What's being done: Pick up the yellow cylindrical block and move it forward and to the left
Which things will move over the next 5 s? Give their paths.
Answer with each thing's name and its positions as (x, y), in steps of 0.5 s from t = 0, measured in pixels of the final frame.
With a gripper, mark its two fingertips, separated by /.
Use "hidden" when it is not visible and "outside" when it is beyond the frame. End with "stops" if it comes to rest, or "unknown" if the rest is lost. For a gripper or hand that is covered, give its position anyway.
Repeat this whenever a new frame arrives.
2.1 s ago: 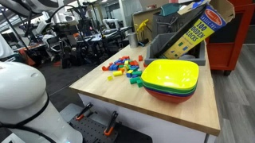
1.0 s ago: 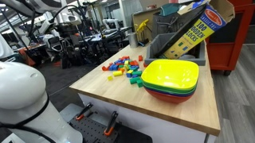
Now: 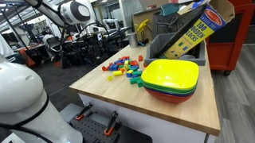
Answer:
yellow cylindrical block: (118, 73) (118, 73) (118, 73) (118, 73) (118, 73) (118, 73) (119, 72) (118, 72) (116, 70) (114, 62) (111, 49)
gripper: (99, 63)/(96, 61) (100, 63)/(97, 62) (103, 65)/(99, 64) (106, 73)/(105, 69) (112, 75)/(114, 69) (116, 73)/(117, 67) (119, 75)/(119, 69) (119, 74)/(119, 72) (116, 73)/(116, 70) (117, 64)/(117, 62) (112, 51)/(113, 49)

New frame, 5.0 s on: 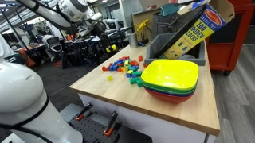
yellow cylindrical block: (111, 49) (115, 42) (117, 42) (122, 44) (121, 44) (122, 44) (128, 44) (133, 47) (136, 53) (140, 58) (142, 59)
gripper: (112, 51)/(113, 49) (116, 44)/(117, 42) (118, 44)/(118, 42) (123, 46)/(123, 44) (122, 45)/(123, 44) (123, 46)/(123, 44) (130, 46)/(130, 45) (134, 48)/(134, 46) (136, 55)/(136, 54) (142, 60)/(142, 58) (145, 60)/(145, 58)

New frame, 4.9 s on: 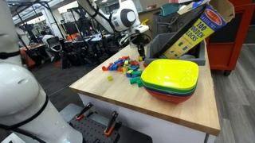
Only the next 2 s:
yellow cylindrical block: (141, 58) (143, 60) (142, 65) stops
gripper: (144, 60)/(144, 58) (146, 62)/(146, 61) (144, 63)/(144, 60) (142, 52)/(140, 49) (127, 39)/(126, 36)

